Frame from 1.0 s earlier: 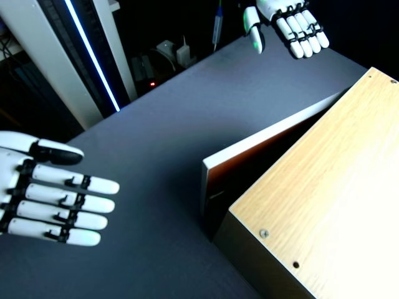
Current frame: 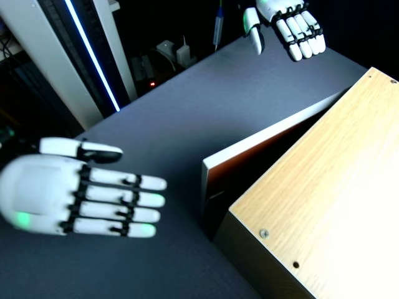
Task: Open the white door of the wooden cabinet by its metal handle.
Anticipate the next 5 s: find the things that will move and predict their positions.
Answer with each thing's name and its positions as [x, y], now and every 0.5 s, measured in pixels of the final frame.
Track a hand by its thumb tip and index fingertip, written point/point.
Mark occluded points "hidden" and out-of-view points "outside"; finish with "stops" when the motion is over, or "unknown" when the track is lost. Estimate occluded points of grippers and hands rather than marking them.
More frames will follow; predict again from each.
white cabinet door with brown inner face: [262, 159] [262, 159] [262, 159] [261, 156] [259, 146] [256, 136] [255, 133] [255, 133] [255, 133] [255, 131] [255, 127]
left robot hand: [122, 153]/[165, 184] [140, 164]/[185, 197] [158, 174]/[205, 210] [170, 175]/[217, 211] [170, 160]/[219, 192] [170, 146]/[221, 173] [166, 136]/[217, 160] [160, 130]/[211, 151] [154, 124]/[204, 143] [150, 114]/[202, 134] [149, 107]/[201, 123]

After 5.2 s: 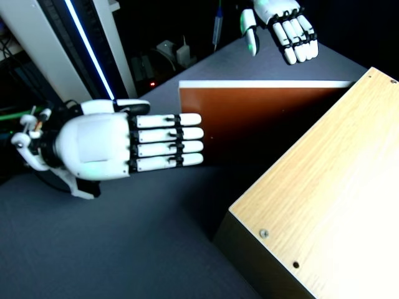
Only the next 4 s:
white cabinet door with brown inner face: [254, 125] [255, 118] [259, 110] [264, 101] [269, 94] [272, 91] [275, 89] stops
left robot hand: [149, 106]/[200, 118] [152, 102]/[201, 110] [157, 92]/[205, 97] [163, 79]/[212, 80] [172, 70]/[221, 66] [179, 61]/[227, 52] [180, 50]/[228, 39] [178, 48]/[227, 38] [173, 57]/[223, 50]

